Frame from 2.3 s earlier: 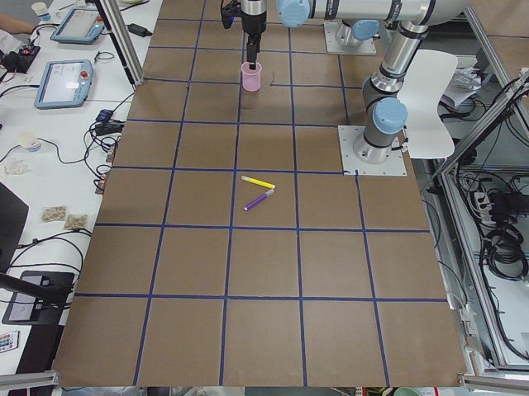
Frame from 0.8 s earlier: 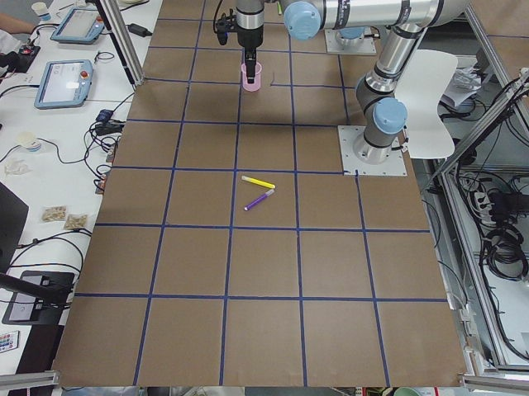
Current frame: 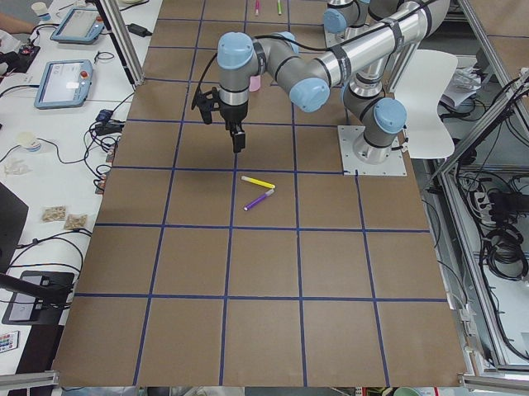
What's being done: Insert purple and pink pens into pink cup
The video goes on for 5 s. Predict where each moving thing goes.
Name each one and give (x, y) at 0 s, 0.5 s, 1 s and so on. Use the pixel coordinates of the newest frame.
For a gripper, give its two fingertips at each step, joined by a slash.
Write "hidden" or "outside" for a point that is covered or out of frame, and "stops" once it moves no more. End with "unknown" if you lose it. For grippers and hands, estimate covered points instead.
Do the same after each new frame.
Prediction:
purple pen: (259, 200) (259, 200) (259, 200) (259, 200) (259, 200) (258, 199) (247, 195) (239, 183) (232, 168) (229, 164) (227, 160)
pink pen: (257, 7) (257, 7) (257, 7) (257, 7) (257, 7) (257, 7) (258, 7) hidden hidden (239, 1) (244, 20)
left gripper: (237, 153)/(242, 147) (244, 178)/(243, 171) (250, 204)/(244, 194) (253, 215)/(245, 205) (252, 214)/(246, 205) (251, 212)/(246, 204) (237, 204)/(234, 198) (226, 190)/(225, 185) (216, 175)/(219, 168) (213, 170)/(217, 164) (211, 166)/(215, 159)

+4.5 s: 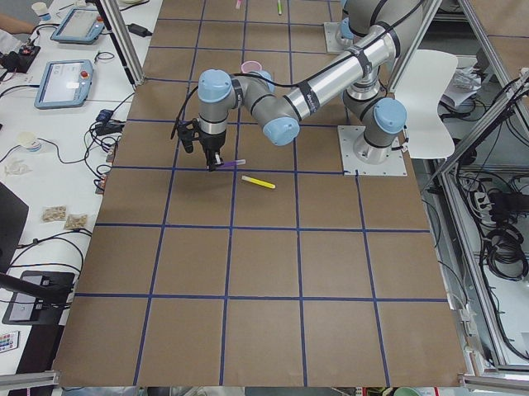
purple pen: (229, 163) (227, 159) (226, 155) (220, 150) (212, 144) (212, 122) (218, 92) (224, 65) (233, 64) (242, 64) (247, 65)
pink pen: (239, 1) (245, 21) (250, 41) hidden hidden hidden hidden (250, 72) stops
left gripper: (212, 170)/(217, 163) (210, 165)/(215, 159) (208, 161)/(213, 155) (203, 154)/(208, 148) (196, 146)/(200, 140) (197, 124)/(201, 118) (204, 92)/(207, 87) (212, 65)/(214, 60) (223, 65)/(225, 61) (233, 65)/(236, 61) (241, 65)/(241, 61)

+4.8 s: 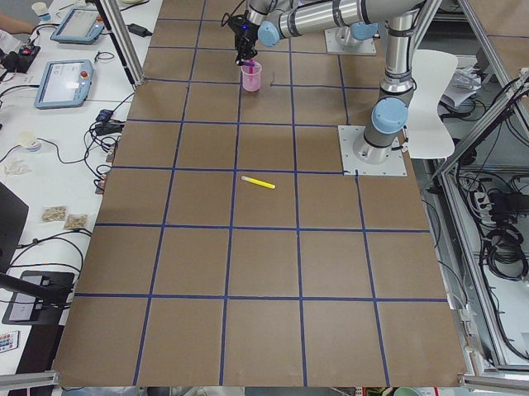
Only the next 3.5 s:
purple pen: (247, 64) (248, 67) (249, 71) (250, 75) stops
left gripper: (240, 64)/(242, 61) (243, 65)/(240, 61) (246, 67)/(238, 62) (250, 68)/(236, 62) (239, 67)/(234, 61) (229, 67)/(232, 60) (235, 75)/(236, 68) (240, 82)/(241, 75)

